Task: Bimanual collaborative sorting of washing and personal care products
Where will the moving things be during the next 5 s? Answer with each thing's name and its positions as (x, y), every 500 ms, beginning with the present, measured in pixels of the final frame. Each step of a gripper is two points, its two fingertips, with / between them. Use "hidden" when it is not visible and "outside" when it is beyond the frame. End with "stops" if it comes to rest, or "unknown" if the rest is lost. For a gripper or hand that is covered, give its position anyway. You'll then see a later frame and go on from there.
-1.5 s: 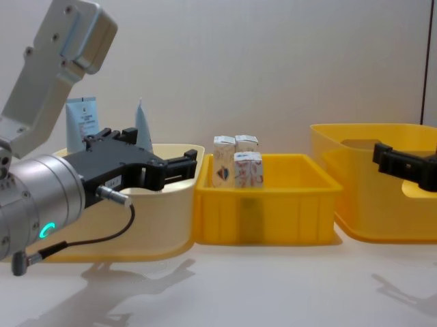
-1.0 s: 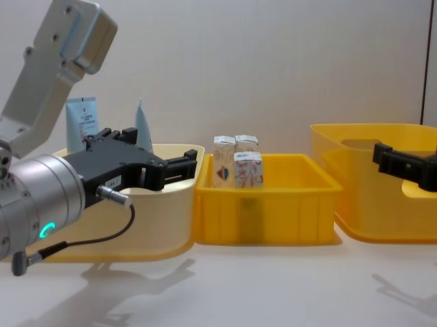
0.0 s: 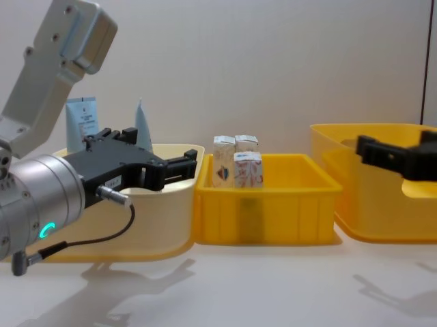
right gripper: (361, 146)/(425, 140) (320, 136)/(372, 131) (280, 125)/(320, 121) (260, 130)/(296, 124) (245, 137)/(280, 131) (232, 146)/(267, 138) (224, 156)/(265, 146) (218, 164)/(264, 153) (216, 166)/(267, 155) (220, 166)/(265, 156) (231, 164)/(259, 158)

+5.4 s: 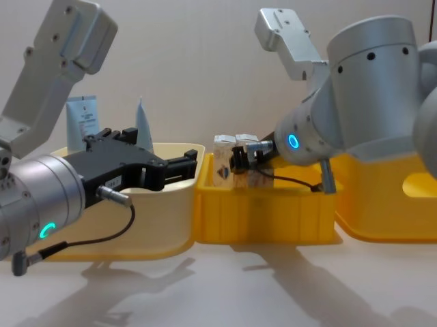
pink patterned soap box: (253, 192) (261, 154) (274, 94) (307, 43) (367, 31) (389, 66) (377, 115) (381, 163) (399, 191) stops
left gripper: (193, 163)/(131, 138) (193, 163)/(131, 138) (193, 163)/(131, 138) (193, 163)/(131, 138) (193, 163)/(131, 138) (193, 163)/(131, 138) (193, 163)/(131, 138) (192, 163)/(131, 137) (176, 154)/(114, 128) (138, 141)/(75, 116) (102, 143)/(40, 122)
right gripper: (232, 163)/(258, 158) (241, 126)/(266, 122) (255, 68)/(280, 65) (288, 19)/(312, 18) (346, 10)/(371, 8) (365, 37)/(393, 34) (352, 59)/(391, 55) (341, 75)/(392, 70) (335, 79)/(395, 74) stops

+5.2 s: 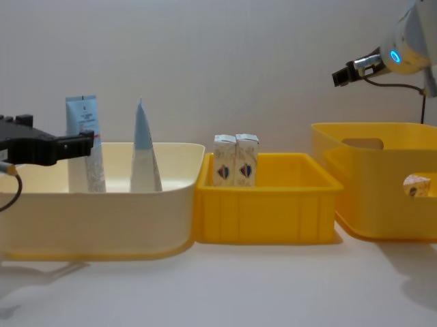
left gripper: (88, 143)/(27, 125) (81, 149)/(24, 134) (89, 151)/(36, 137) (98, 154)/(47, 141) (99, 153)/(56, 143) (101, 152)/(64, 144) (97, 151)/(76, 146) (95, 151)/(81, 146) stops

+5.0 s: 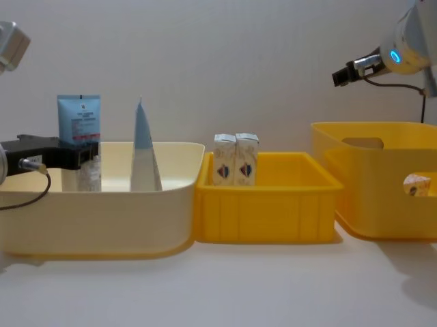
blue and white cleanser tube: (81, 158) (79, 113) (80, 49) (83, 0) (101, 0) (118, 0) (123, 0) (122, 0) (111, 0) (112, 0) (119, 0)
left gripper: (95, 150)/(81, 146) (93, 104)/(79, 101) (92, 45)/(78, 43) (95, 0)/(80, 0) (112, 0)/(98, 0) (129, 0)/(115, 0) (134, 0)/(119, 0) (132, 0)/(118, 0) (122, 0)/(107, 0) (123, 0)/(108, 0) (130, 0)/(116, 0)
right gripper: (335, 80)/(395, 75) (335, 80)/(395, 75) (335, 80)/(395, 75) (332, 78)/(391, 73) (311, 62)/(366, 54) (287, 50)/(333, 38) (258, 53)/(300, 37) (226, 60)/(268, 39) (201, 57)/(242, 37) (181, 48)/(219, 34) (155, 32)/(186, 23)

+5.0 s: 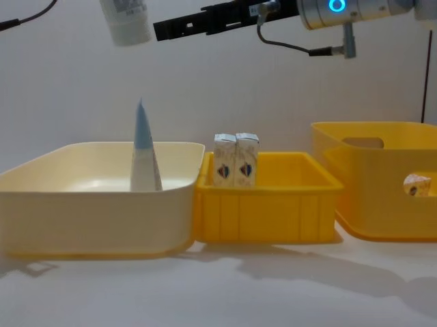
blue and white cleanser tube: (119, 0) (122, 0) (124, 0) (127, 0) (130, 0) (131, 0) (130, 0) (131, 0) (132, 0) (137, 0) (143, 0)
left gripper: (130, 0)/(115, 0) (132, 0)/(118, 0) (135, 0)/(121, 0) (138, 0)/(124, 0) (140, 0)/(126, 0) (141, 0)/(126, 0) (141, 0)/(126, 0) (141, 0)/(126, 0) (141, 0)/(126, 0) (146, 0)/(122, 0) (151, 0)/(117, 0)
right gripper: (156, 32)/(187, 23) (143, 32)/(167, 26) (133, 36)/(155, 29) (122, 40)/(144, 33) (115, 39)/(134, 32) (110, 38)/(125, 32) (109, 35)/(122, 31) (112, 33)/(122, 30) (114, 33)/(122, 30) (120, 31)/(128, 29) (125, 30)/(134, 27)

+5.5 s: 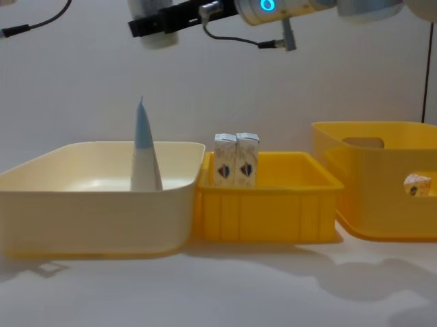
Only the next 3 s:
blue and white cleanser tube: (148, 0) (208, 0) (269, 0) (329, 0) (374, 37) (393, 61) (412, 125)
right gripper: (131, 29)/(139, 26) (192, 31)/(203, 29) (254, 34)/(267, 31) (315, 37)/(330, 34) (365, 86)/(381, 82) (381, 104)/(399, 100) (381, 112)/(421, 105)

